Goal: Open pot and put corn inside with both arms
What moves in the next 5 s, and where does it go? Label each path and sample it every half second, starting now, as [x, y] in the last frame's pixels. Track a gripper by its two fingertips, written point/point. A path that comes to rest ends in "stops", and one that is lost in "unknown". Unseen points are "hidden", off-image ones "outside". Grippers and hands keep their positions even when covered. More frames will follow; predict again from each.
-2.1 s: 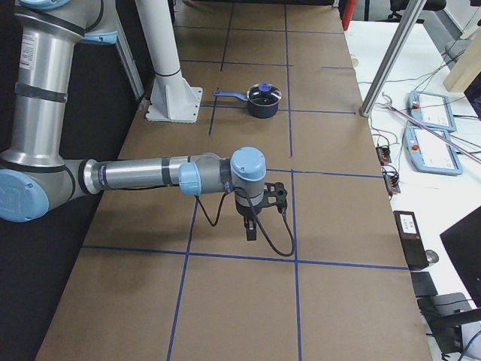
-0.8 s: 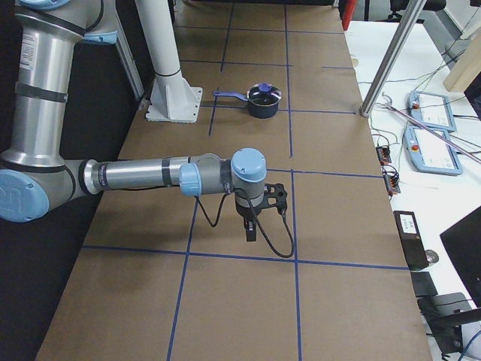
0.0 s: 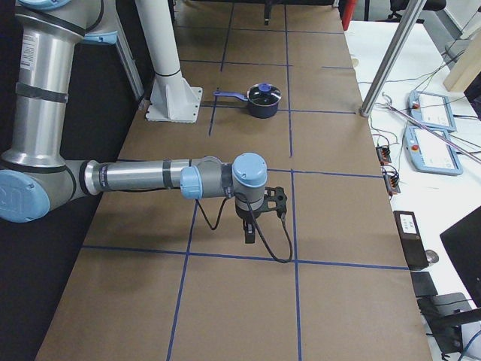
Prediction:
glass lid with blue knob: [264, 93] [264, 93] [264, 93] [264, 93] [264, 93] [264, 93] [264, 92] [264, 80] [264, 69] stops
robot's left gripper: [261, 26]/[260, 32] [249, 59]/[248, 67] [254, 74]/[254, 84] [258, 84]/[259, 94] [259, 88]/[261, 99] [260, 91]/[262, 101] [261, 92]/[262, 100] [262, 77]/[263, 84] [259, 63]/[260, 70] [259, 71]/[259, 77] [257, 73]/[257, 79]

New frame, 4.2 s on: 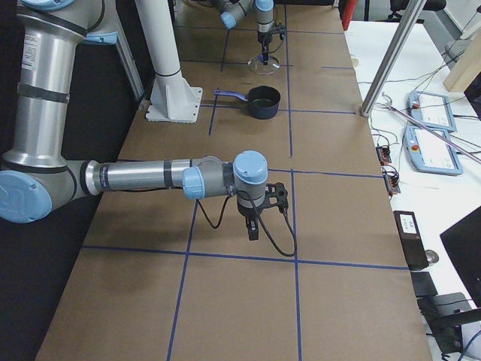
glass lid with blue knob: [264, 64] [263, 67] [261, 71] [260, 74] stops
yellow corn cob: hidden hidden hidden hidden hidden [239, 172] [242, 156] [246, 133] [250, 109] [255, 96] [260, 91]
robot's left gripper: [260, 64]/[260, 71] [258, 73]/[258, 79] [256, 73]/[256, 79] [258, 67]/[259, 75] [259, 58]/[260, 66] [259, 55]/[260, 63] [259, 54]/[260, 62] [259, 54]/[260, 62] [258, 48]/[260, 55] stops
robot's right gripper: [249, 211]/[252, 236] [248, 210]/[253, 234] [247, 208]/[252, 231] [250, 197]/[254, 219] [247, 169]/[245, 188] [238, 162]/[233, 179] [240, 164]/[235, 179] [239, 162]/[237, 169] [250, 116]/[248, 122] [257, 89]/[255, 95] [262, 89]/[259, 95]

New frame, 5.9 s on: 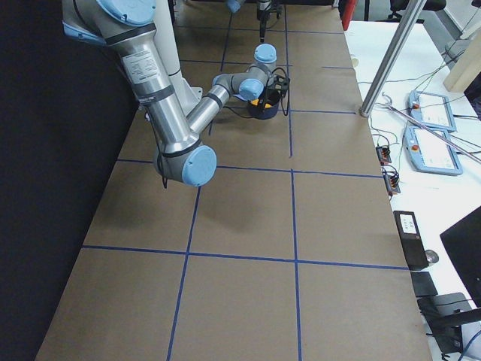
robot's left gripper: [257, 40]/[256, 48] [263, 18]/[260, 25] outside/[262, 1] outside outside outside stops
robot's right gripper: [267, 98]/[262, 113] [275, 131]/[273, 149] [262, 185]/[266, 207] [251, 209]/[256, 234] [245, 216]/[250, 242] [237, 227]/[241, 254] [237, 227]/[241, 253] [237, 225]/[242, 250] [239, 225]/[244, 251] [246, 227]/[251, 254] [247, 228]/[253, 254]

